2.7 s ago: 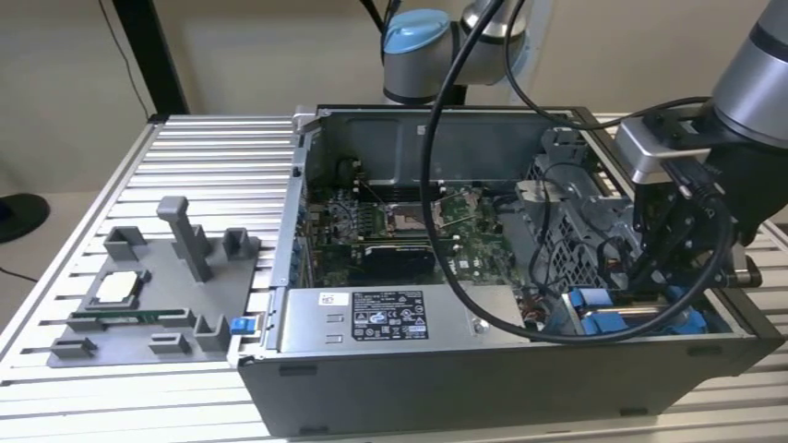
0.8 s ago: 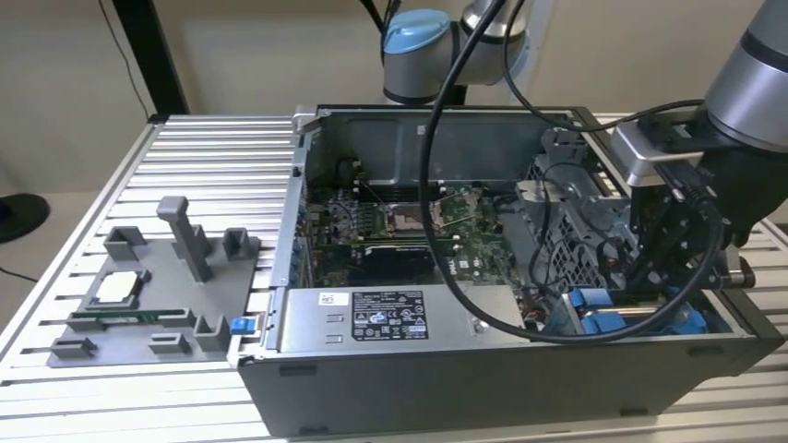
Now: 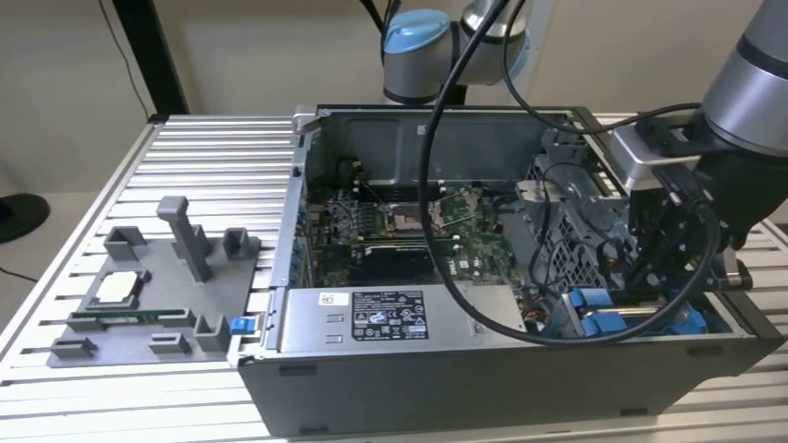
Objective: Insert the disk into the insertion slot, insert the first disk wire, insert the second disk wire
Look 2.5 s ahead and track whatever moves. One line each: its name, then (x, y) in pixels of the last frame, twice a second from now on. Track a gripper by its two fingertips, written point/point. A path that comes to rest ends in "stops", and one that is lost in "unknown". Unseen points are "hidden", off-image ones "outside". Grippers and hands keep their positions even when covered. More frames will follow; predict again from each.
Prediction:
gripper: (637, 283)/(637, 283) (635, 285)/(635, 285) (635, 286)/(635, 286) (622, 240)/(668, 313) (632, 225)/(681, 299) (642, 211)/(695, 285)

